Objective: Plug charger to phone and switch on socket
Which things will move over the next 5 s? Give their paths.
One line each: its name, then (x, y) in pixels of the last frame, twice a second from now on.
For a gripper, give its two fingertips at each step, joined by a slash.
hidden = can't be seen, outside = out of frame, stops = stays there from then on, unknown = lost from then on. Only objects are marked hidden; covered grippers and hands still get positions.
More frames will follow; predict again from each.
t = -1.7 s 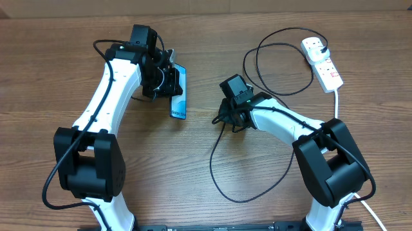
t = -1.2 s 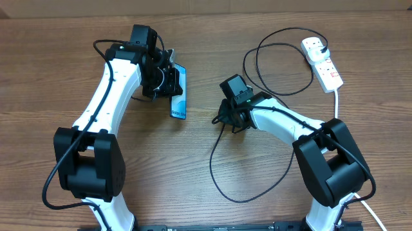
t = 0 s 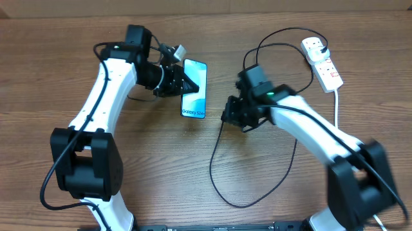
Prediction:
Galaxy smartphone with blue screen: (194, 89) (193, 84) (192, 79) (191, 75) (191, 74) (191, 72) stops
black charging cable plug: (224, 115) (216, 115) (207, 114) (200, 113) (196, 109) (192, 109) (192, 108) stops
robot's left gripper: (195, 89)/(195, 89) (193, 75)/(193, 75) (193, 74)/(193, 74) (193, 74)/(193, 74) (193, 73)/(193, 73) (193, 71)/(193, 71) stops
robot's right gripper: (224, 119)/(224, 119) (213, 133)/(213, 133) (205, 126)/(205, 126) (203, 120)/(203, 120) (199, 114)/(199, 114) (193, 117)/(193, 117) (193, 116)/(193, 116) (194, 114)/(194, 114) stops

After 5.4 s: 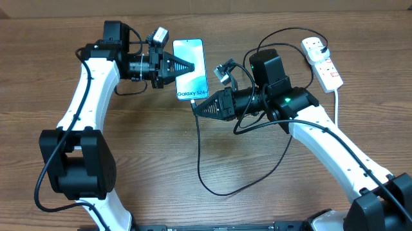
black charging cable plug: (194, 105) (194, 105) (194, 105) (194, 105) (193, 104) (192, 103) (189, 102) (183, 102) (200, 94) (189, 102) (189, 103)
robot's right gripper: (196, 112)/(196, 112) (196, 112)/(196, 112) (196, 111)/(196, 111) (196, 111)/(196, 111) (195, 108)/(195, 108) (195, 106)/(195, 106) (192, 104)/(192, 104) (186, 105)/(186, 105) (201, 97)/(201, 97) (192, 106)/(192, 106) (191, 107)/(191, 107)

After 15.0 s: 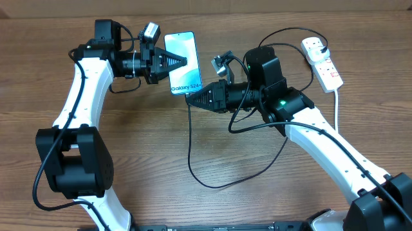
Galaxy smartphone with blue screen: (183, 63) (183, 63) (184, 63) (183, 65) (181, 68) (188, 74) (208, 86) (205, 91) (203, 93) stops
black charging cable plug: (187, 98) (187, 98) (188, 99) (188, 100) (187, 101) (194, 105) (209, 114) (208, 118) (206, 119) stops
robot's left gripper: (186, 63)/(186, 63) (186, 63)/(186, 63) (187, 63)/(187, 63) (192, 66)/(192, 66) (184, 69)/(184, 69) (193, 76)/(193, 76) (209, 88)/(210, 88) (208, 90)/(208, 90) (204, 93)/(205, 92) (200, 95)/(206, 92) (191, 98)/(208, 90)
robot's right gripper: (190, 99)/(190, 99) (190, 99)/(190, 99) (191, 99)/(191, 99) (195, 87)/(203, 90) (196, 92)/(208, 96) (200, 90)/(221, 97) (204, 91)/(226, 99) stops

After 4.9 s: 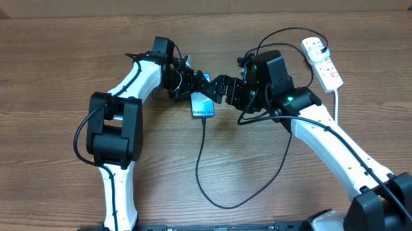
robot's left gripper: (194, 97)/(209, 89) (169, 103)/(189, 93) (125, 75)/(157, 64) (93, 95)/(132, 82) stops
robot's right gripper: (204, 91)/(227, 98) (205, 91)/(228, 98) (207, 98)/(231, 104) (231, 94)/(262, 98) (301, 31)/(342, 35) (345, 29)/(384, 35) (352, 42)/(387, 49) (341, 52)/(372, 59) (340, 53)/(370, 60) (337, 56)/(367, 63) (334, 58)/(363, 66)

